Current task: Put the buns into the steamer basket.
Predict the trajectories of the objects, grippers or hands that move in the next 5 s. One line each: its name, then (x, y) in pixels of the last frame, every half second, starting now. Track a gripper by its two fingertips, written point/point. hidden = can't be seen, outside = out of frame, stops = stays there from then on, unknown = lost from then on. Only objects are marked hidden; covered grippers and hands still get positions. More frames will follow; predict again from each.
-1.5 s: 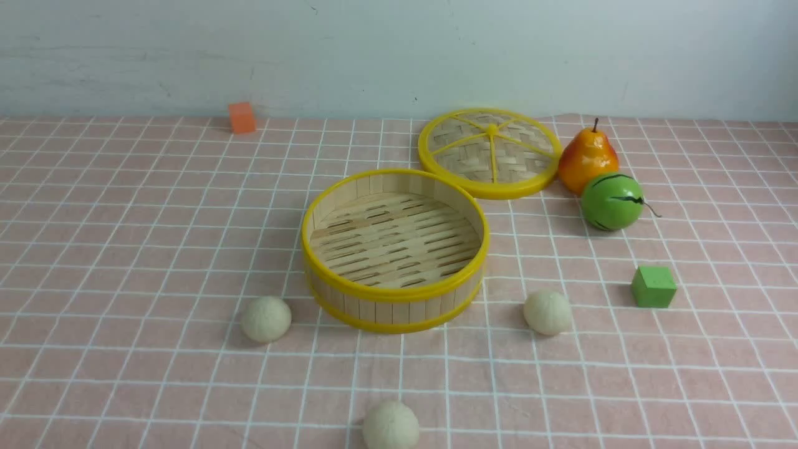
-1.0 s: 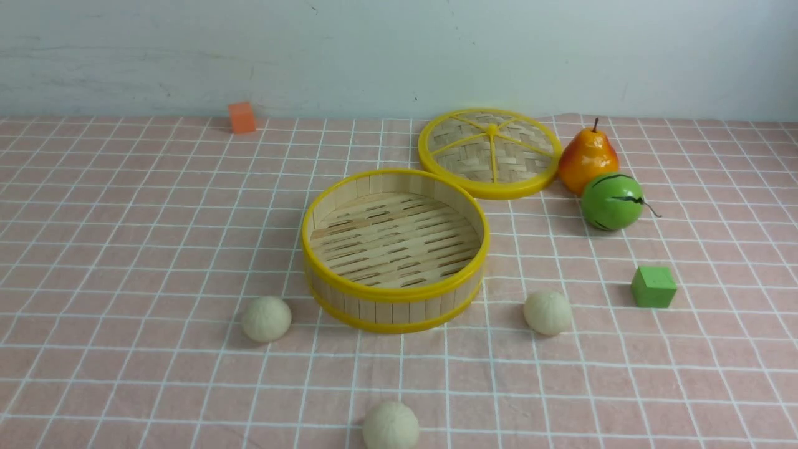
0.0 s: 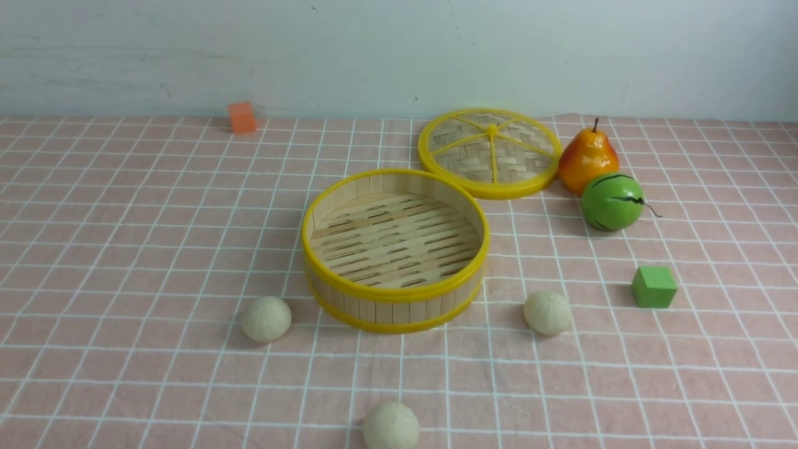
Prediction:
white bun: (266, 318) (266, 318) (266, 318) (266, 318) (266, 318) (266, 318) (277, 323) (273, 302) (316, 243) (348, 252) (378, 268)
robot's left gripper: outside outside outside/(36, 440) (5, 361)/(5, 361) (157, 358)/(157, 358) (235, 281)/(284, 290) (244, 309)/(296, 318) (282, 317)/(298, 318) (342, 175)/(343, 175) (348, 241)/(383, 239) (296, 128)/(348, 130)
robot's right gripper: outside outside outside outside (639, 359)/(640, 359) (575, 392)/(576, 391) (559, 379)/(572, 361) (550, 366)/(568, 343) (542, 366)/(560, 343) (529, 387)/(547, 365) (498, 376)/(530, 335)

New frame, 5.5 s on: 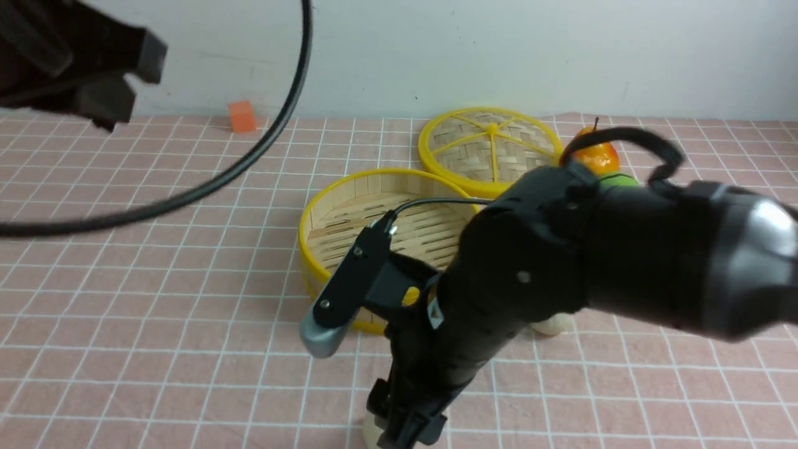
white bun: (390, 427) (405, 365) (420, 304) (435, 243) (429, 249) stops
white bun: (547, 312) (547, 312) (547, 312) (547, 312) (547, 312) (545, 314) (500, 281) (427, 225) (397, 208) (378, 201) (380, 200)
robot's left gripper: (132, 80)/(144, 80) (44, 271)/(44, 271) (6, 271)/(6, 271) (13, 264)/(14, 264) (13, 264)/(13, 264) (17, 260)/(17, 260) (31, 259)/(33, 259) (37, 250)/(40, 250) (48, 254)/(52, 254) (33, 292)/(38, 293) outside
robot's right gripper: (384, 425)/(412, 364) (378, 436)/(391, 404) (405, 196)/(408, 194) (413, 243)/(445, 220) (501, 220)/(545, 191) (529, 301)/(566, 287) (546, 290)/(550, 289) (408, 193)/(421, 186) (380, 201)/(426, 178) (472, 55)/(484, 49) (538, 65)/(538, 65)

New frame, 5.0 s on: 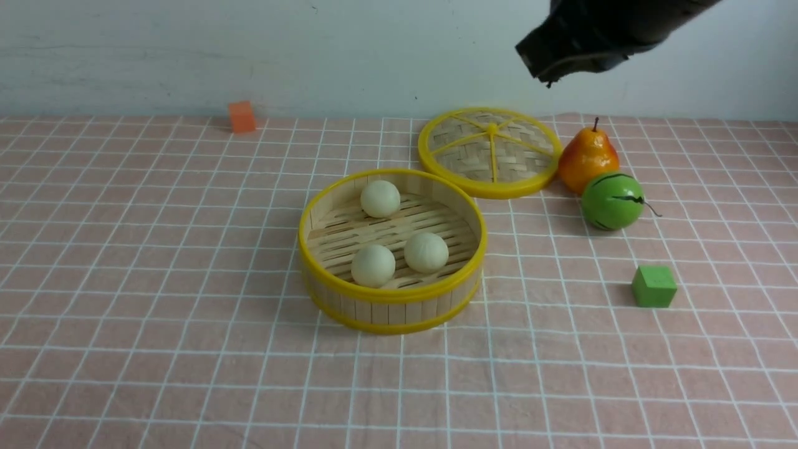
robot's right gripper: (538, 65)/(538, 65) (719, 119)/(721, 118) (771, 205)/(774, 203) (779, 254)/(779, 254) outside outside stops

